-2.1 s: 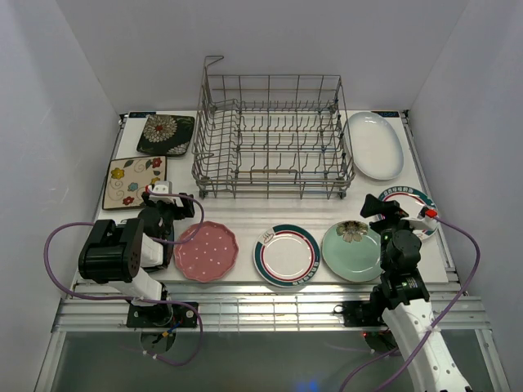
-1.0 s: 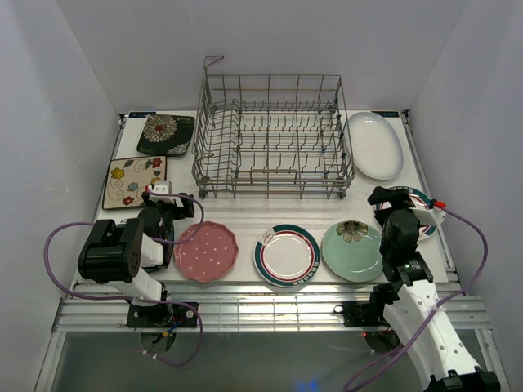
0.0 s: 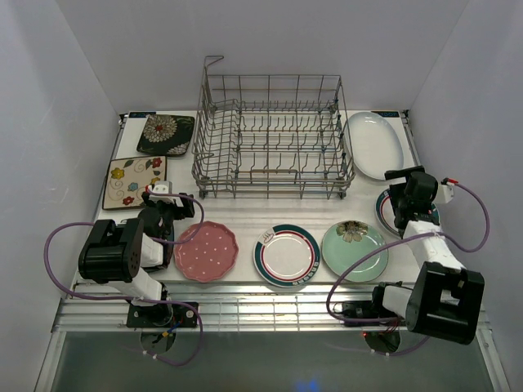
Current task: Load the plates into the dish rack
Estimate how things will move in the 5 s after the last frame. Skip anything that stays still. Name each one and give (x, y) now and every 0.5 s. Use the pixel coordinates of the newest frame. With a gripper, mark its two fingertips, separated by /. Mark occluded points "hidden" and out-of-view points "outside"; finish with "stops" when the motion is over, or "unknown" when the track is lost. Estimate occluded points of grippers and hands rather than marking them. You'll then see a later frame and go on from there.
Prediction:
robot's right gripper: (389, 172)/(395, 196) (386, 165)/(390, 187) (384, 165)/(387, 185) (383, 164)/(386, 183) (387, 162)/(390, 182) (387, 182)/(394, 206) (389, 210)/(397, 235) (388, 230)/(395, 256) (390, 226)/(392, 252) (399, 221)/(397, 244) (400, 223)/(397, 238)

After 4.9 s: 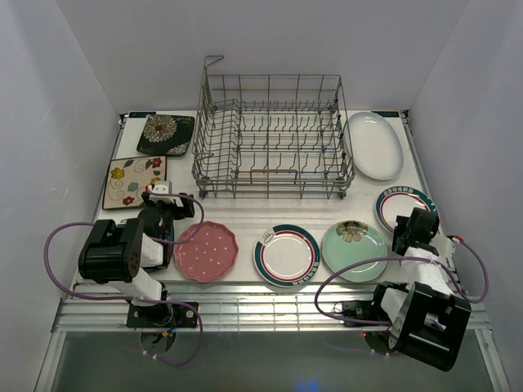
white plate with teal and red rim: (407, 212) (407, 211) (406, 212) (410, 216) (415, 209) (414, 194) (423, 165) (415, 139) (378, 112) (357, 92) (340, 80)
robot's right gripper: (400, 222)/(398, 239) (398, 233)/(398, 235) (401, 234)/(401, 235) (409, 237)/(409, 237) (417, 230)/(417, 231) (421, 215)/(421, 216) (431, 189)/(432, 190) (428, 164)/(428, 164) (394, 130)/(395, 131) (374, 107)/(374, 107) (356, 91)/(357, 91)

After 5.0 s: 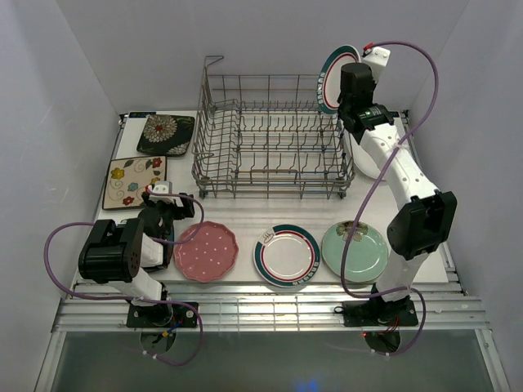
robot's right gripper: (355, 91)/(356, 91) (353, 89)/(354, 90) (346, 89)/(347, 89) (345, 92)/(345, 93) (341, 93)/(342, 93) (335, 101)/(336, 101) (333, 103)/(333, 103) (330, 106)/(330, 106) (329, 108)/(329, 108) (327, 109)/(332, 109) (326, 109)/(337, 110)

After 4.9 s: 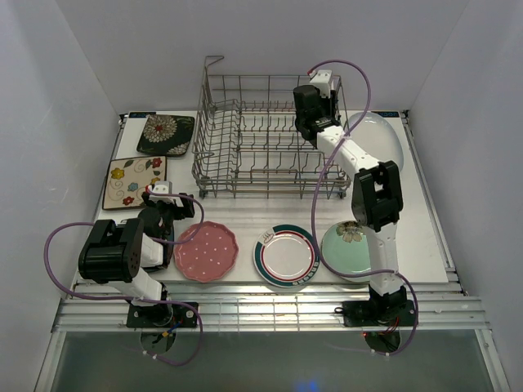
robot's left gripper: (167, 193)/(191, 194) (167, 193)/(191, 194) (167, 193)/(191, 194) (167, 193)/(191, 194) (167, 193)/(191, 194) (167, 193)/(191, 194) (167, 192)/(191, 194) (167, 192)/(191, 193) (167, 192)/(191, 194) (164, 188)/(189, 189) (161, 178)/(187, 181)
robot's right gripper: (326, 110)/(336, 111) (325, 103)/(353, 107) (338, 137)/(366, 144) (346, 176)/(373, 187) (352, 215)/(374, 232) (352, 232)/(372, 252) (351, 247)/(370, 267) (355, 248)/(372, 271) (351, 254)/(370, 277) (342, 254)/(360, 276) (342, 252)/(361, 274)

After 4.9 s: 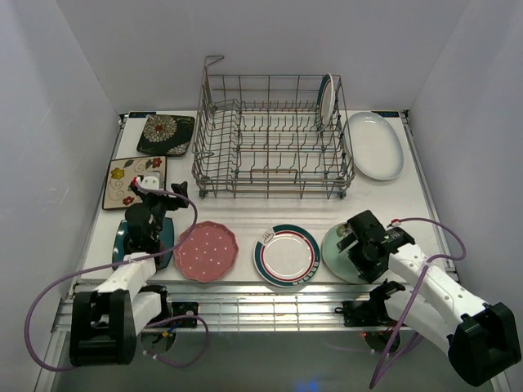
mint green flower plate: (355, 253) (355, 253) (355, 253) (355, 253) (355, 253) (358, 252) (361, 250) stops
robot's right gripper: (341, 252)/(359, 274) (337, 244)/(363, 259) (318, 251)/(348, 253) (324, 260)/(352, 260) (327, 267)/(348, 264) (331, 268)/(347, 266) (335, 263)/(343, 263) (337, 260)/(345, 259) (333, 251)/(342, 250) (332, 247)/(341, 245) (332, 244)/(342, 243)

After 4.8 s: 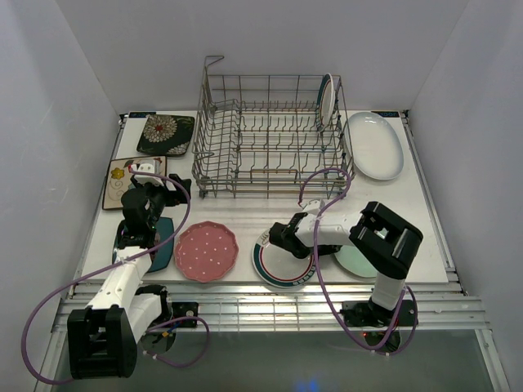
robot's left gripper: (164, 179)/(189, 180) (164, 179)/(189, 180) (164, 179)/(189, 179) (163, 179)/(188, 180) (162, 176)/(188, 179) (160, 174)/(187, 180) (154, 172)/(182, 177) (154, 170)/(182, 178) (165, 168)/(191, 181) (175, 167)/(200, 183) (183, 168)/(206, 187)
robot's right gripper: (332, 245)/(341, 243) (333, 244)/(340, 243) (336, 244)/(337, 244) (337, 244)/(338, 244) (338, 244)/(339, 244) (339, 243)/(340, 243) (342, 239)/(343, 239) (344, 235)/(345, 235) (345, 232)/(346, 232) (343, 227)/(344, 228) (343, 225)/(344, 226)

